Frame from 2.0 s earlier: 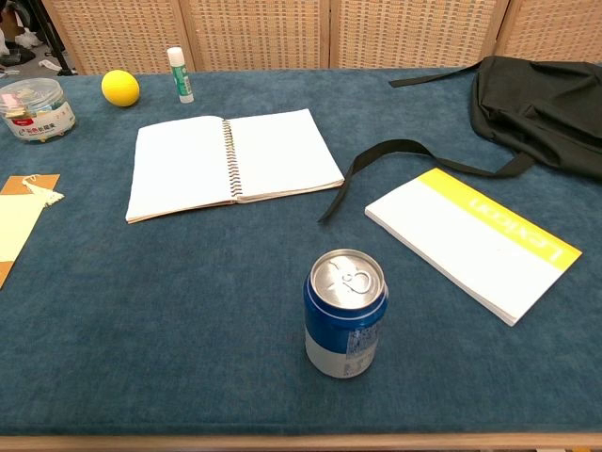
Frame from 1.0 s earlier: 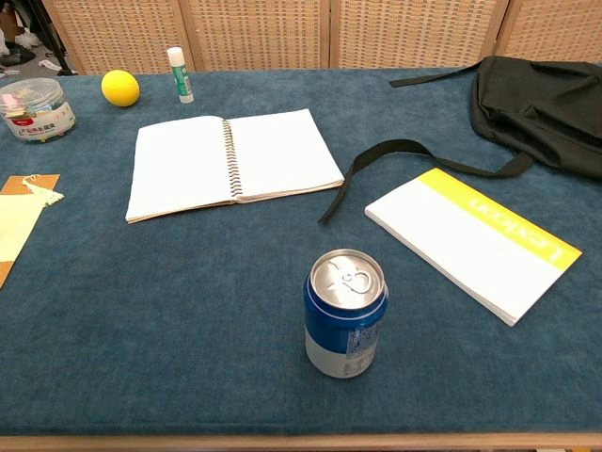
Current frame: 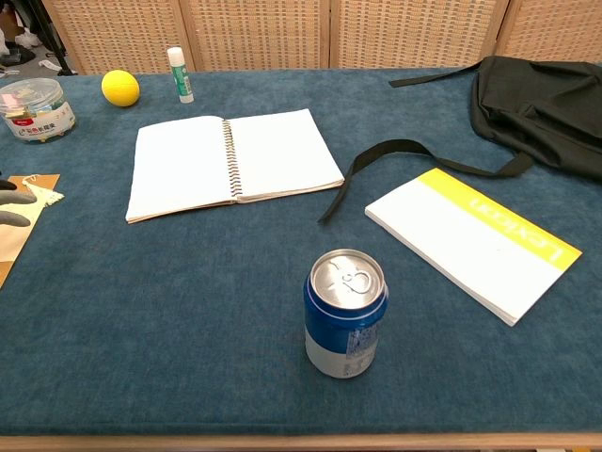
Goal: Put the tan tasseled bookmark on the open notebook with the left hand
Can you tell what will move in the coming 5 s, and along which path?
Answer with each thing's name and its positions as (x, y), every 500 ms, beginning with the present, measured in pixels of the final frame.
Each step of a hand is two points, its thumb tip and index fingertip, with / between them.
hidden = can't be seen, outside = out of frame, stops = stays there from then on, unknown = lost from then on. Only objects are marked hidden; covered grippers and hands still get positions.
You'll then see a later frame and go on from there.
tan tasseled bookmark: (9, 229) (9, 229) (9, 229) (9, 229) (9, 229) (9, 229) (6, 231) hidden hidden (34, 49) (196, 62)
five-fingered robot hand: (0, 252)/(29, 223) (0, 260)/(34, 231) (0, 264)/(41, 239) (0, 264)/(38, 241) (0, 263)/(36, 243) (0, 263)/(31, 245) (0, 262)/(28, 249) (0, 231)/(0, 226) (0, 149)/(0, 141) (52, 86)/(74, 75) (210, 98)/(225, 96)

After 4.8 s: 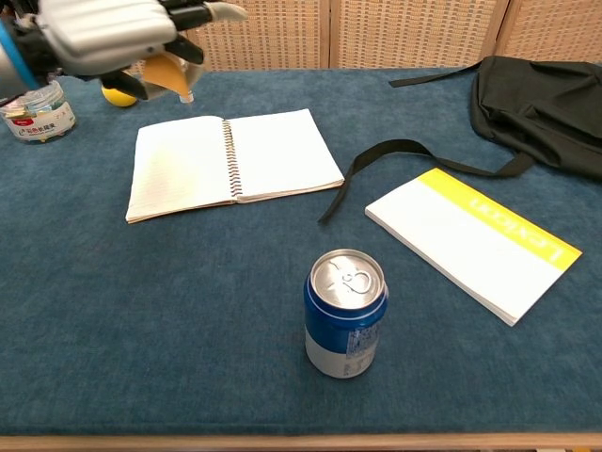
tan tasseled bookmark: (152, 45) (261, 87) (248, 135) (239, 153) (239, 153) (239, 153) (247, 151) (264, 151) (268, 153) (257, 157) (253, 153)
five-fingered robot hand: (174, 87)/(190, 83) (263, 115)/(277, 117) (241, 152)/(294, 121) (183, 148)/(251, 105) (185, 193)/(232, 169) (185, 184)/(220, 169) (205, 193)/(236, 180) (229, 197)/(259, 184) (237, 199)/(265, 186) (230, 200)/(256, 188) (235, 193)/(255, 181)

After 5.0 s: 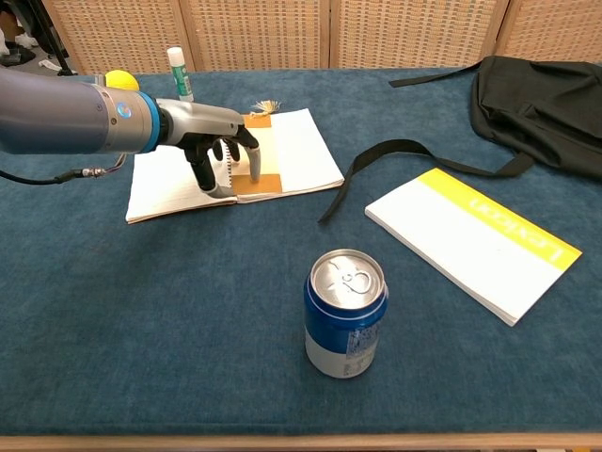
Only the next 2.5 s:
five-fingered robot hand: (235, 193)/(255, 181) (242, 194)/(261, 181) (247, 192)/(263, 180) (254, 191)/(268, 178) stops

